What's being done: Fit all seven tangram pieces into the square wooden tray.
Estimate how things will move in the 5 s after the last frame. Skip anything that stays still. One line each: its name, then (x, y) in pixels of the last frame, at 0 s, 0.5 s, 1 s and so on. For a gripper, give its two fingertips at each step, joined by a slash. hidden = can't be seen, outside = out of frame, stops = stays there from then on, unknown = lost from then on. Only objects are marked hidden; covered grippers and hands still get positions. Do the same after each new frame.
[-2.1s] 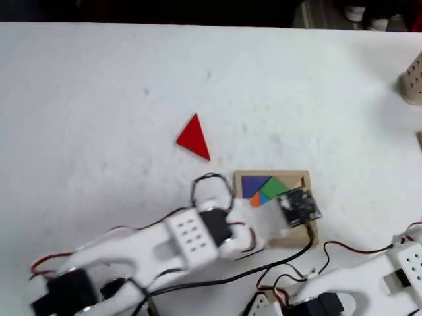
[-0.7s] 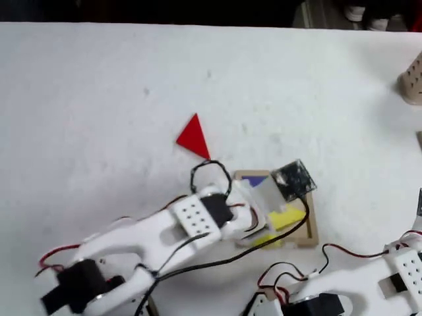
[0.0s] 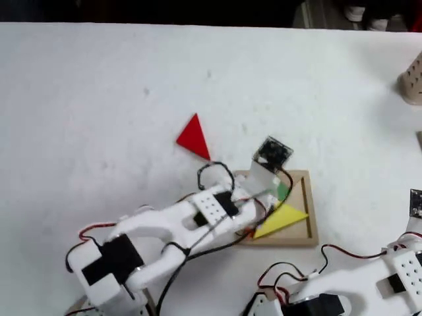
yellow triangle piece: (278, 218) (284, 223) (284, 223) hidden hidden (285, 218) (285, 219) (286, 225) stops
left gripper: (253, 201)/(263, 212) (269, 201)/(278, 210) (277, 229)/(281, 238) (275, 241)/(278, 251) (267, 228)/(272, 238) (263, 215)/(270, 225) (262, 201)/(269, 210) (271, 210)/(279, 218) (271, 204)/(279, 213) (273, 220)/(279, 229) (271, 218)/(278, 227)

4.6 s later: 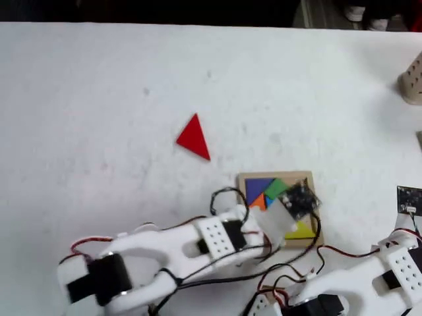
left gripper: (273, 224)/(280, 233) (270, 217)/(277, 226) (267, 210)/(275, 219) (266, 206)/(274, 214) (269, 205)/(277, 213) (271, 205)/(279, 213) (273, 202)/(281, 211) (274, 205)/(282, 213) (273, 207)/(280, 215) (271, 209)/(279, 217) (272, 211)/(279, 219)

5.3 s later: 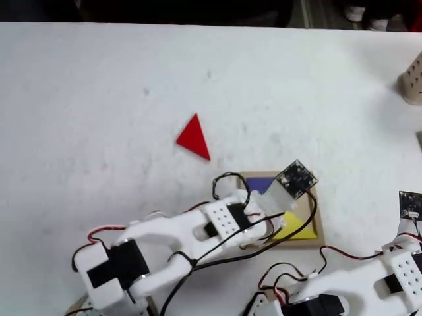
left gripper: (274, 212)/(281, 221) (274, 211)/(282, 220) (268, 204)/(276, 213) (262, 198)/(270, 206) (249, 186)/(259, 194) (227, 167)/(238, 174) (204, 147)/(217, 153) (134, 121)/(148, 123) (79, 125)/(93, 123) (66, 130)/(81, 127) (66, 130)/(80, 128)
right gripper: (388, 252)/(400, 258) (388, 252)/(400, 258) (388, 252)/(399, 258) (388, 252)/(399, 258) (387, 252)/(398, 257) (384, 250)/(395, 256) (382, 248)/(393, 254) (333, 213)/(351, 218) (243, 167)/(265, 159) (201, 143)/(222, 134) (196, 141)/(216, 133)

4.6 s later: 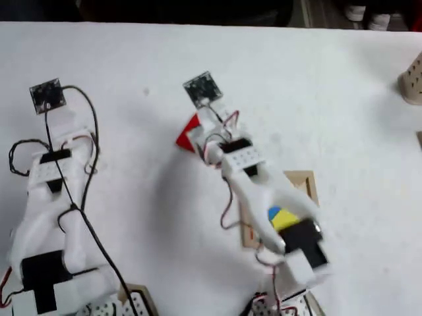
red triangle piece: (194, 138) (195, 146) (196, 155) (196, 169) (194, 201) (196, 208) (197, 209) (199, 205) (204, 193) (208, 184) hidden
left gripper: (66, 130)/(80, 128) (66, 130)/(80, 128) (66, 130)/(80, 128) (66, 131)/(81, 128) (72, 132)/(87, 130) (91, 136)/(109, 135) (98, 149)/(124, 148) (98, 155)/(129, 153) (87, 152)/(119, 148) (78, 149)/(111, 144) (78, 149)/(111, 144)
right gripper: (195, 140)/(216, 131) (197, 141)/(215, 133) (198, 143)/(214, 135) (198, 151)/(212, 143) (195, 181)/(208, 171) (200, 197)/(214, 186) (192, 212)/(206, 198) (192, 216)/(205, 202) (201, 206)/(214, 194) (208, 198)/(220, 187) (208, 200)/(218, 189)

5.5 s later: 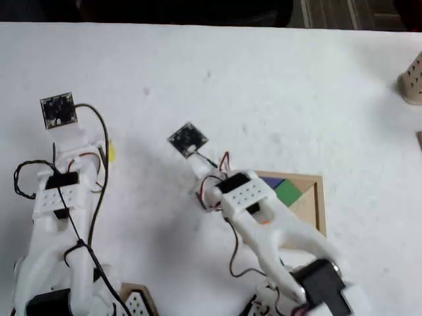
red triangle piece: hidden hidden hidden hidden hidden (222, 150) (226, 165) (283, 184) (321, 200) (322, 208) (313, 206)
right gripper: (207, 201)/(216, 190) (208, 193)/(218, 182) (209, 185)/(219, 175) (211, 178)/(221, 169) (215, 168)/(225, 160) (221, 157)/(230, 151) (226, 171)/(235, 164) (282, 187)/(292, 185) (318, 202)/(328, 204) (316, 211)/(327, 212) (303, 210)/(317, 210)

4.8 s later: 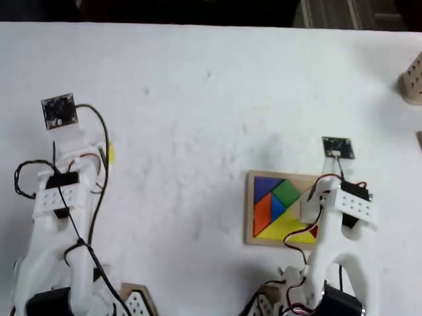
red triangle piece: (317, 208) (308, 203) (306, 199) hidden hidden hidden (309, 199) hidden (309, 199) stops
left gripper: (78, 149)/(111, 145) (78, 149)/(111, 145) (78, 149)/(111, 145) (78, 149)/(111, 145) (81, 158)/(108, 155) (84, 168)/(105, 165) (87, 179)/(102, 177) (89, 191)/(101, 191) (89, 191)/(100, 191) (90, 191)/(102, 191) (91, 186)/(104, 188)
right gripper: (309, 211)/(321, 212) (295, 208)/(312, 208) (291, 199)/(312, 198) (279, 203)/(299, 201) (281, 207)/(304, 204) (283, 210)/(309, 206) (284, 214)/(312, 210) (283, 216)/(309, 214) (302, 204)/(328, 206) (307, 178)/(333, 178) (305, 161)/(328, 161)

